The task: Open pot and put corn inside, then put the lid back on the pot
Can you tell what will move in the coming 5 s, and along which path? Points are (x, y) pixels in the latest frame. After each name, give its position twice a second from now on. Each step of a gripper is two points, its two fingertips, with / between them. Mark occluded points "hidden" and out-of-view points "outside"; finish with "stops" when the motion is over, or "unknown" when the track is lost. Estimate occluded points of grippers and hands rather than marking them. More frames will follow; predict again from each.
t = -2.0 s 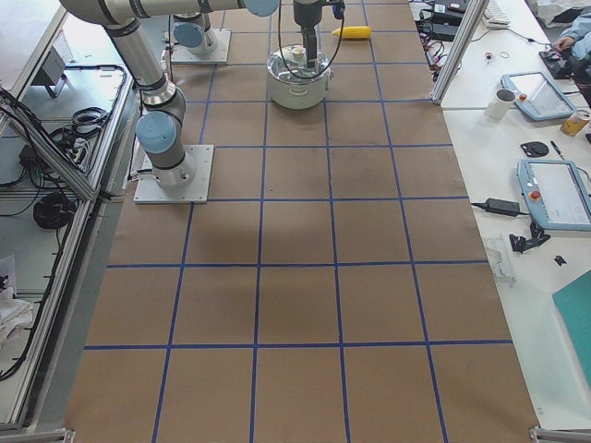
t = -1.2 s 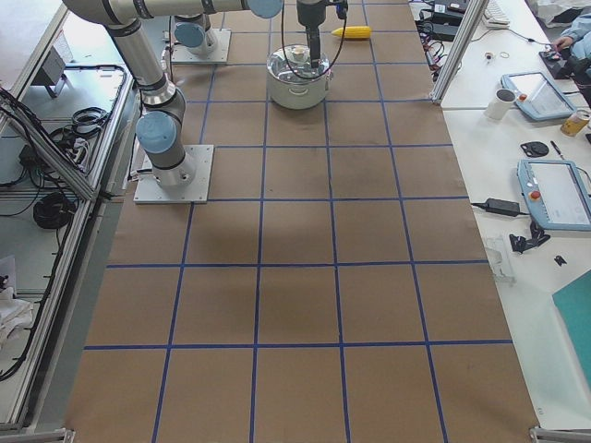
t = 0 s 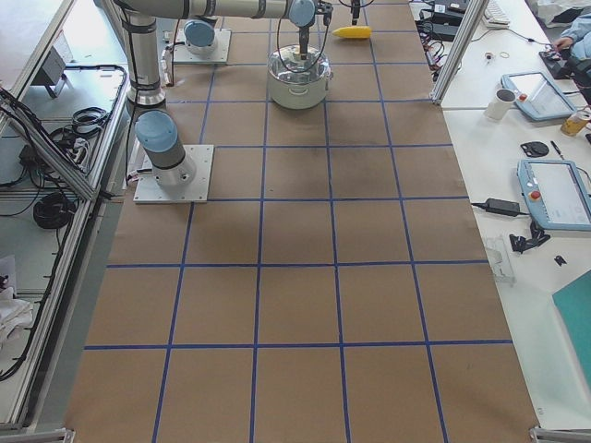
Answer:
glass pot lid: (298, 64) (298, 64) (298, 64) (310, 71) (324, 81) (337, 91) (342, 105) stops
yellow corn cob: (352, 32) (352, 32) (352, 32) (351, 25) (350, 15) (347, 9) (325, 36) (313, 50) (305, 59) (302, 68) (299, 77)
robot's left gripper: (352, 12)/(353, 23) (351, 26)/(352, 37) (350, 34)/(350, 40) (352, 24)/(353, 28) (353, 11)/(353, 12) (346, 22)/(346, 23) (321, 52)/(321, 52) (308, 62)/(308, 63) (303, 68)/(304, 69) (302, 63)/(304, 72) (302, 54)/(305, 67)
robot's right gripper: (305, 43)/(304, 58) (301, 47)/(300, 62) (301, 52)/(301, 60) (309, 44)/(308, 52) (326, 50)/(327, 59) (339, 76)/(343, 86) (344, 90)/(348, 101) stops

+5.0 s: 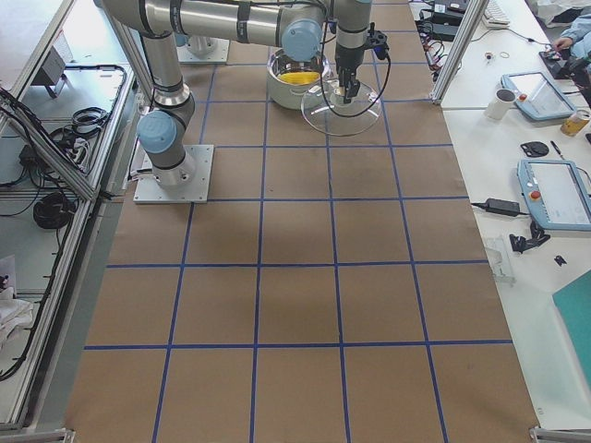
glass pot lid: (341, 108) (339, 104) (336, 101) (333, 99) (325, 82) (317, 66) (311, 55) (307, 57) (303, 59) (300, 60) (299, 61)
robot's left gripper: (303, 53)/(306, 67) (320, 30)/(324, 42) outside/(333, 13) outside outside outside stops
robot's right gripper: (343, 91)/(347, 102) (343, 89)/(347, 100) (338, 85)/(342, 95) (336, 83)/(339, 94) (330, 64)/(331, 74) (323, 43)/(324, 52) (311, 40)/(310, 49) (308, 45)/(307, 53) (307, 48)/(305, 56) stops

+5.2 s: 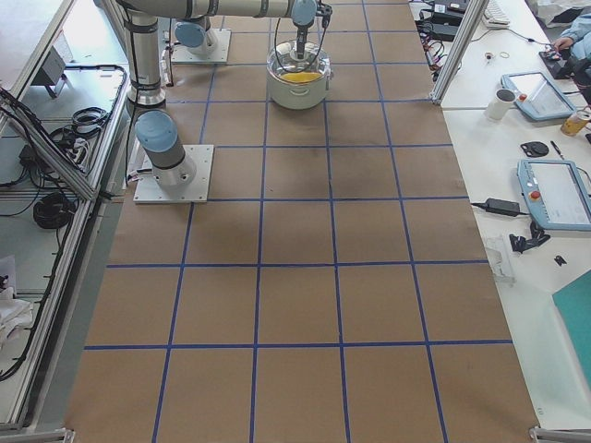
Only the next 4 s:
robot's right gripper: (302, 49)/(301, 57) (301, 51)/(300, 60) (302, 52)/(300, 60) (305, 44)/(305, 60) (321, 46)/(325, 64) (320, 45)/(326, 63) (321, 44)/(328, 62) (321, 46)/(328, 63) (322, 49)/(329, 65)

